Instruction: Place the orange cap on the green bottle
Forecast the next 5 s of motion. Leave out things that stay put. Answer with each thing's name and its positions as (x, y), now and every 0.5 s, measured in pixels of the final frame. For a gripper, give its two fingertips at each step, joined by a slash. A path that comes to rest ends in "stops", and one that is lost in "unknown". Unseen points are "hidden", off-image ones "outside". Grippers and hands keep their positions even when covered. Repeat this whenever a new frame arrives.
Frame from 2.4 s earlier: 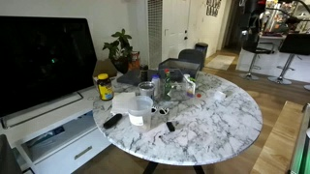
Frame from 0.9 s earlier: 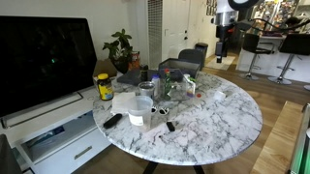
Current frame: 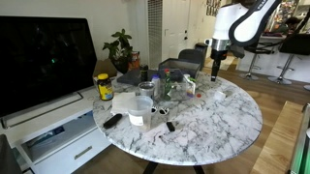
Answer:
orange cap: (199, 96) (199, 96) (199, 96) (199, 96) (199, 96) (199, 96) (199, 96) (199, 95) (203, 90) (206, 81) (198, 62)
gripper: (214, 73)/(213, 81) (207, 76)/(207, 84) (204, 86)/(205, 93) (204, 86)/(204, 93) (201, 90)/(201, 94) (200, 92)/(200, 95) (199, 93)/(199, 96) (199, 93)/(199, 96) (201, 93)/(201, 94) (207, 79)/(207, 81) (202, 58)/(203, 59)

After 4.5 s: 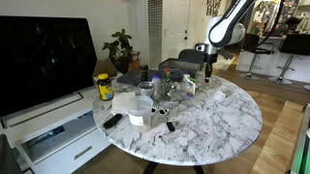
orange cap: (207, 82) (198, 63) (190, 52) (182, 53) (174, 56) (169, 64) (169, 69) stops
gripper: (206, 80)/(207, 82) (202, 59)/(204, 61) (185, 50)/(187, 52) (181, 52)/(183, 53) (173, 55)/(175, 57) (167, 64)/(169, 66) (168, 70)/(170, 71) stops

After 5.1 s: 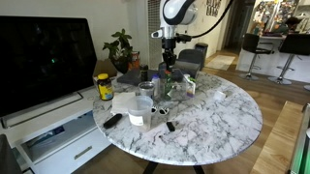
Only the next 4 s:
gripper: (168, 71)/(170, 72) (169, 72)/(171, 73) (168, 72)/(170, 73) (167, 73)/(168, 73) (169, 72)/(168, 73) (169, 73)/(168, 73) (169, 71)/(164, 73) (171, 65)/(165, 67) (186, 57)/(181, 58)

